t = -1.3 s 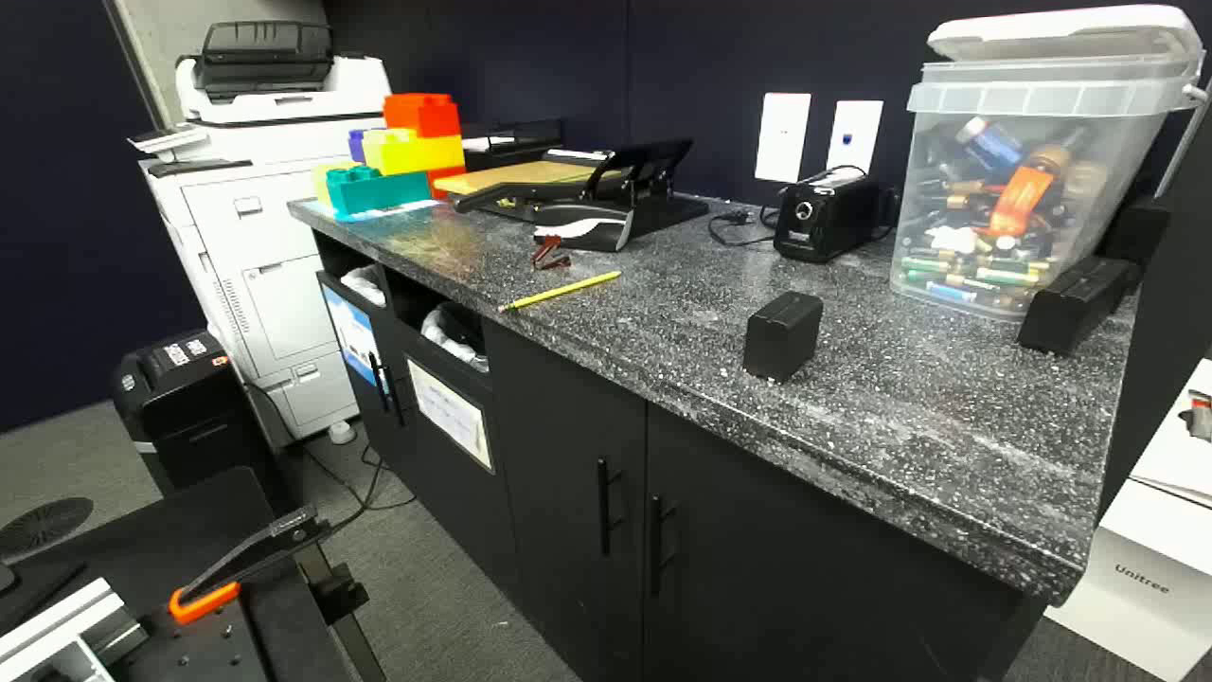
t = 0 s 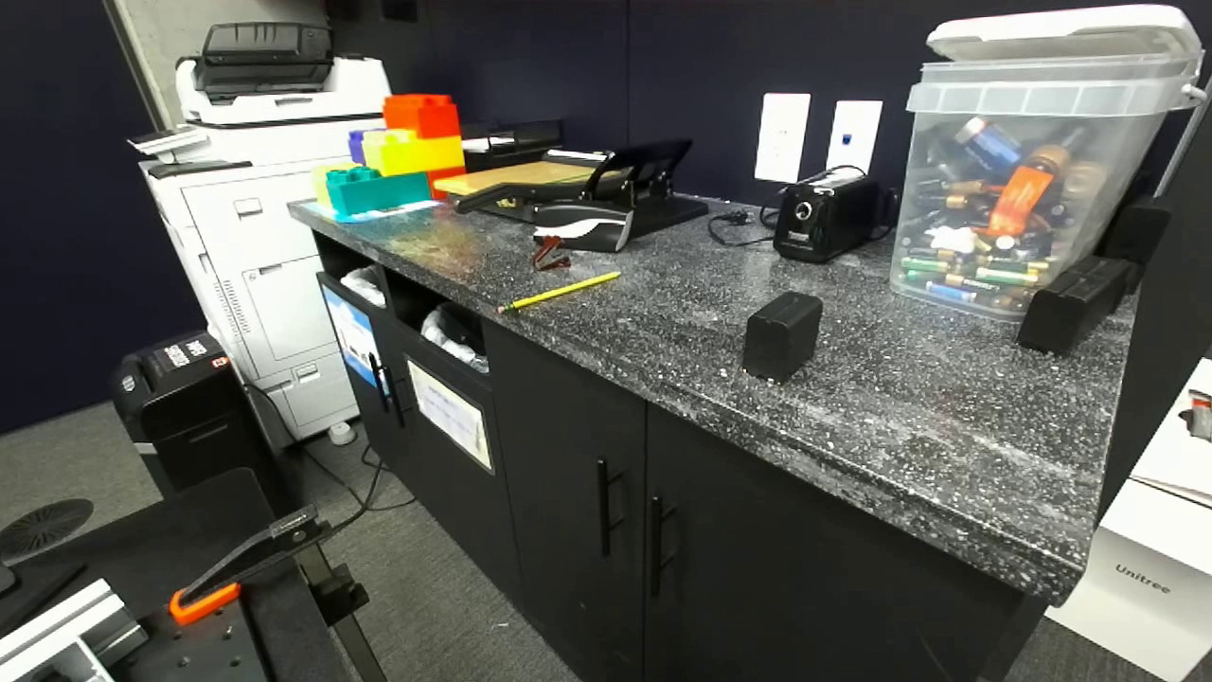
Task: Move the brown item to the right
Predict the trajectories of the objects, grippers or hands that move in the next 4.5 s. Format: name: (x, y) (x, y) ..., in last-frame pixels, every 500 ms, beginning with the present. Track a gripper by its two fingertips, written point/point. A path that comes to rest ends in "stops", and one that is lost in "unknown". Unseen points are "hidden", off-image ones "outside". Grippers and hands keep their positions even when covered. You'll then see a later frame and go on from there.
brown staple remover: (549, 252) (549, 252) (549, 252) (549, 252) (551, 251) (539, 232) (569, 156) (682, 190) (724, 260) (702, 284)
gripper: (400, 15)/(348, 16) (483, 128)/(437, 118) (522, 198)/(484, 187) (551, 247)/(519, 234) (569, 263)/(548, 252) (558, 246)/(549, 241) (578, 160)/(567, 156) (748, 160)/(734, 156) (756, 292)/(743, 285) (739, 294)/(723, 285)

